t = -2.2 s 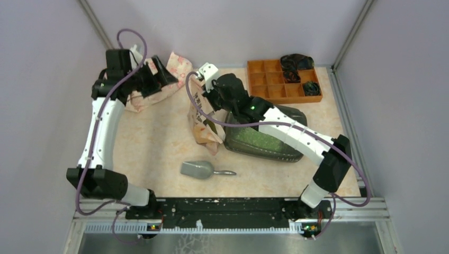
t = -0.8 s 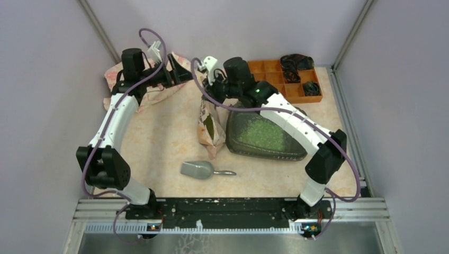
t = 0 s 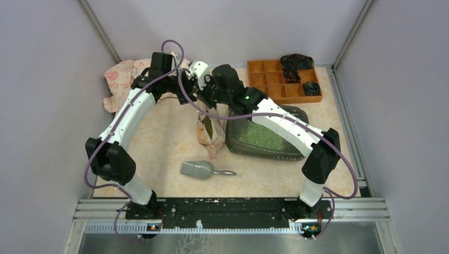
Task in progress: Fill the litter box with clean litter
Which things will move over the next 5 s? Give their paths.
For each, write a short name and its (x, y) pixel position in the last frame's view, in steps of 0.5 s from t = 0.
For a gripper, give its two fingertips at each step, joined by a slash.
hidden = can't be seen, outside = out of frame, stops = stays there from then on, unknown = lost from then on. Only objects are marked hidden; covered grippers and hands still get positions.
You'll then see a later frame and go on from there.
paper litter bag: (210, 126) (211, 126) (209, 125) (208, 125) (207, 124) (207, 124) (207, 124) (203, 123) (192, 115) (180, 112) (180, 112)
robot's left gripper: (199, 99)/(212, 88) (208, 98)/(208, 98) (204, 96)/(204, 96) (197, 95)/(197, 95) (196, 94)/(196, 94) (195, 95)/(195, 95) (196, 95)/(196, 95) (192, 99)/(192, 99) (175, 80)/(175, 80) (184, 99)/(184, 99) (179, 93)/(179, 93)
robot's right gripper: (197, 97)/(197, 96) (197, 101)/(198, 101) (214, 91)/(216, 90) (210, 121)/(210, 121) (202, 128)/(202, 128) (204, 128)/(204, 128) (202, 123)/(202, 123) (197, 126)/(205, 123) (184, 112)/(194, 107) (191, 125)/(199, 121) (189, 121)/(197, 117)

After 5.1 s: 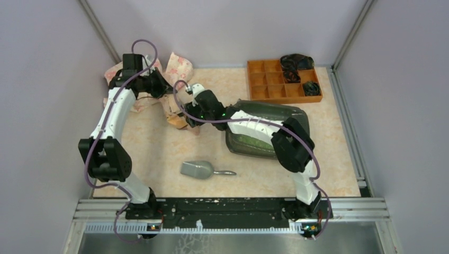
paper litter bag: (180, 112) (184, 115) (185, 117) (186, 120) (186, 122) (186, 122) (186, 122) (186, 122) (185, 122) (184, 124) (184, 128)
grey metal scoop: (203, 170) (203, 170) (203, 170) (203, 170) (203, 170) (203, 170) (203, 170) (201, 161) (195, 137) (196, 124) (205, 129)
robot's left gripper: (177, 91)/(177, 91) (179, 89)/(179, 89) (181, 96)/(181, 96) (180, 99)/(180, 99) (180, 98)/(180, 98) (180, 98)/(180, 98) (180, 97)/(180, 97) (179, 97)/(179, 97) (178, 97)/(178, 97) (176, 97)/(176, 97) (175, 100)/(175, 100)
robot's right gripper: (187, 120)/(195, 116) (176, 110)/(183, 106) (187, 126)/(198, 117) (199, 131)/(206, 117) (224, 175)/(228, 161) (219, 178)/(221, 166) (214, 179)/(215, 170) (214, 174)/(214, 172) (214, 159)/(214, 157) (209, 130)/(210, 129) (219, 136)/(220, 135)

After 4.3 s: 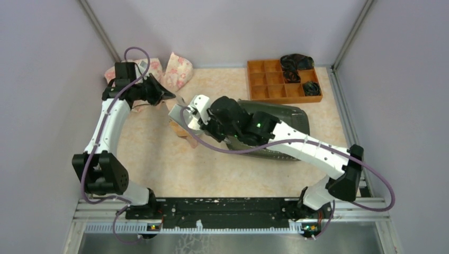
paper litter bag: (184, 122) (184, 126) (184, 129) (184, 130) (184, 130) (182, 130) (182, 130) (181, 127) (182, 131) (187, 138) (190, 144)
grey metal scoop: (193, 123) (202, 128) (210, 135) (206, 137) (203, 138) (197, 138) (188, 133) (190, 132) (191, 128) (194, 136) (198, 143)
robot's left gripper: (175, 96)/(175, 96) (174, 99)/(174, 99) (176, 102)/(176, 102) (176, 102)/(176, 102) (177, 103)/(177, 103) (178, 104)/(178, 104) (178, 105)/(178, 105) (173, 104)/(173, 104) (171, 103)/(171, 103) (179, 121)/(179, 121) (184, 122)/(184, 122)
robot's right gripper: (207, 130)/(208, 129) (215, 137)/(216, 136) (221, 140)/(222, 138) (218, 141)/(219, 139) (214, 142)/(215, 141) (206, 143)/(207, 142) (198, 137)/(199, 136) (199, 133)/(200, 132) (193, 127)/(195, 126) (200, 142)/(201, 141) (207, 143)/(208, 142)

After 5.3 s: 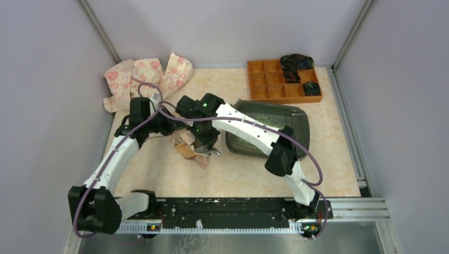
robot's left gripper: (186, 125)/(186, 125) (186, 129)/(186, 129) (186, 131)/(186, 131) (187, 131)/(187, 131) (184, 124)/(184, 124) (183, 123)/(183, 123) (181, 120)/(181, 120) (180, 119)/(180, 119) (181, 120)/(181, 120) (181, 121)/(183, 119) (179, 119)/(183, 116)
robot's right gripper: (209, 148)/(210, 147) (208, 150)/(209, 149) (205, 149)/(206, 149) (203, 149)/(204, 149) (194, 142)/(195, 142) (196, 138)/(197, 138) (201, 132)/(202, 131) (207, 133)/(207, 132) (196, 132)/(197, 131) (196, 139)/(198, 137) (200, 142)/(203, 139)

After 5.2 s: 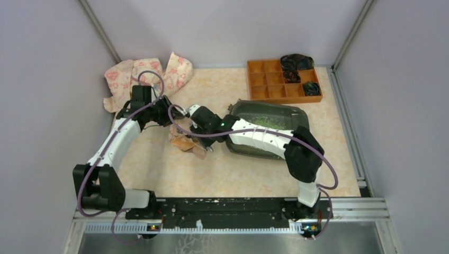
grey metal scoop: (198, 140) (198, 142) (198, 142) (199, 141) (205, 139) (210, 139) (211, 144) (215, 140) (226, 134) (240, 131) (262, 134)
robot's left gripper: (179, 119)/(183, 116) (179, 119)/(183, 116) (178, 120)/(183, 116) (177, 119)/(183, 114) (176, 119)/(183, 114) (174, 111)/(181, 106) (170, 103)/(178, 97) (165, 100)/(173, 94) stops
robot's right gripper: (202, 142)/(205, 139) (200, 144)/(205, 140) (202, 144)/(203, 143) (203, 144)/(204, 143) (207, 142)/(209, 141) (215, 141)/(216, 140) (217, 149)/(219, 148) (224, 151)/(225, 150) (235, 148)/(237, 147) (251, 142)/(253, 141) (267, 130)/(268, 130)

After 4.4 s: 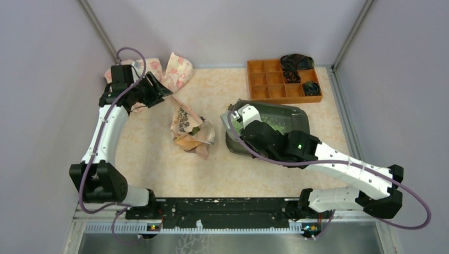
grey metal scoop: (237, 131) (259, 134) (276, 134) (275, 130) (276, 130) (276, 130) (276, 129) (278, 127) (275, 125) (262, 124) (240, 122)
robot's right gripper: (249, 142)/(250, 141) (268, 132)/(268, 132) (273, 130)/(277, 130) (275, 133)/(283, 133) (284, 135)/(293, 134) (280, 139)/(289, 138) (282, 140)/(289, 140) (285, 139)/(286, 139) (282, 132)/(283, 132) (279, 135)/(281, 135) (261, 124)/(263, 124)

